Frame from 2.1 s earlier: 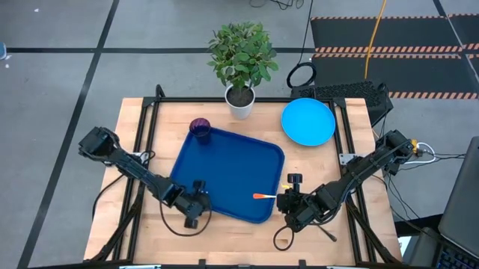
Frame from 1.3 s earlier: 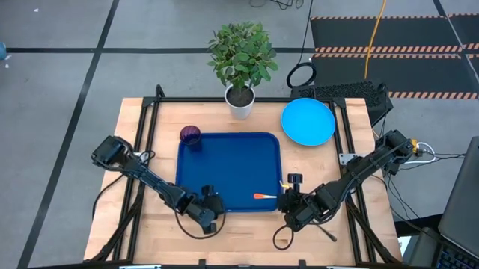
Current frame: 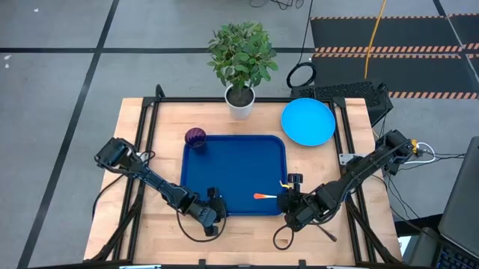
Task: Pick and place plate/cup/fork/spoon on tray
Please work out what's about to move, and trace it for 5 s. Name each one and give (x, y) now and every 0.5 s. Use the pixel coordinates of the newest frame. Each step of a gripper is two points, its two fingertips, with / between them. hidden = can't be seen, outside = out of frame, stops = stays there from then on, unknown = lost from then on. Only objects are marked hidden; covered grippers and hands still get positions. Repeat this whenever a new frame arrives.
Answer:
fork with orange handle: (275, 197) (275, 197) (275, 197) (275, 197) (274, 195) (270, 190) (267, 184) (267, 186) (268, 186) (271, 180) (275, 179)
robot's left gripper: (228, 212)/(228, 216) (227, 217)/(227, 220) (230, 210)/(230, 217) (228, 215)/(228, 222) (230, 213)/(228, 221) (230, 202)/(228, 211) (225, 198)/(224, 206) (227, 191)/(226, 199) (227, 184)/(226, 192) (228, 176)/(228, 184) (229, 177)/(228, 181)
robot's right gripper: (280, 196)/(280, 196) (280, 196)/(280, 196) (280, 196)/(280, 196) (280, 196)/(280, 196) (280, 196)/(280, 196) (275, 194)/(275, 194) (270, 177)/(270, 177) (270, 175)/(270, 175) (268, 184)/(268, 184) (270, 176)/(270, 176) (276, 177)/(276, 177)

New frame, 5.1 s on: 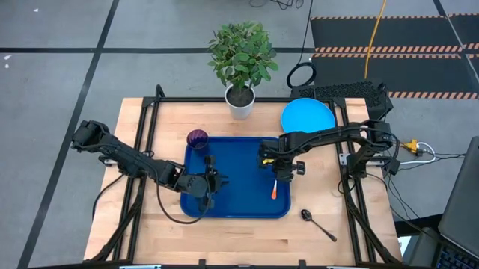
light blue plate: (308, 122) (308, 122) (308, 122) (308, 122) (308, 122) (308, 122) (308, 116) (304, 114) (282, 132) (258, 155) (249, 161)
robot's left gripper: (229, 178)/(229, 181) (231, 174)/(231, 176) (230, 174)/(230, 176) (228, 174)/(228, 176) (229, 173)/(229, 176) (229, 170)/(229, 172) (228, 171)/(228, 174) (228, 171)/(228, 174) (228, 171)/(228, 173) (228, 171)/(228, 173) (218, 175)/(218, 177)
robot's right gripper: (276, 175)/(276, 175) (275, 172)/(275, 172) (274, 171)/(270, 170) (267, 148)/(265, 144) (291, 143)/(292, 140) (298, 142)/(299, 139) (299, 141)/(299, 141) (298, 134)/(298, 134) (290, 153)/(290, 153) (271, 183)/(271, 183) (269, 181)/(269, 181)

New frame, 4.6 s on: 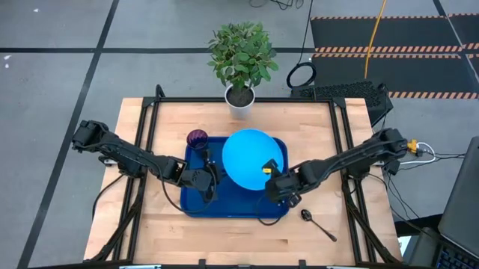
light blue plate: (253, 159) (248, 161) (242, 169) (236, 174) (235, 177) stops
robot's left gripper: (227, 172)/(227, 174) (215, 176)/(215, 178) (212, 177)/(212, 179) (212, 175)/(213, 177) (213, 171)/(213, 174) stops
robot's right gripper: (269, 184)/(269, 184) (268, 181)/(268, 181) (261, 189)/(261, 189) (256, 191)/(256, 191) (256, 194)/(256, 194) (255, 197)/(252, 193) (260, 188)/(257, 183) (265, 177)/(263, 172) (271, 183)/(270, 177) stops

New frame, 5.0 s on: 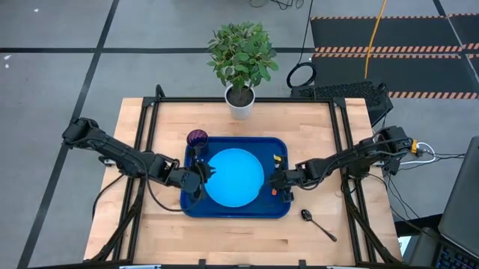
robot's right gripper: (270, 182)/(269, 177) (270, 181)/(270, 176) (272, 181)/(272, 176) (273, 181)/(272, 176) (274, 182)/(273, 177) (270, 169)/(269, 165) (272, 157)/(272, 152) (271, 153)/(272, 149) (276, 153)/(276, 149) (273, 154)/(273, 150) (277, 153)/(277, 148)

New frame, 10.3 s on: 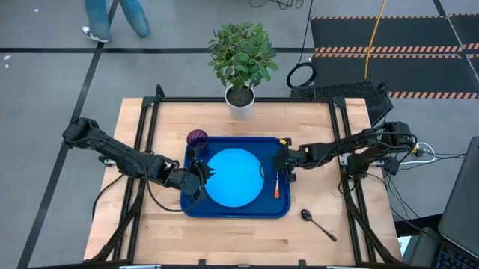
robot's left gripper: (214, 170)/(215, 172) (214, 170)/(215, 172) (214, 170)/(215, 172) (214, 170)/(214, 173) (216, 171)/(216, 173) (223, 188)/(223, 190) (220, 194)/(220, 197) stops
robot's right gripper: (274, 163)/(274, 158) (274, 163)/(274, 159) (274, 165)/(273, 160) (274, 160)/(274, 154) (286, 166)/(288, 160) (288, 192)/(290, 187) (304, 226)/(307, 222) (311, 225)/(314, 220) (314, 224)/(317, 219) (315, 225)/(317, 220) (319, 219)/(319, 218)

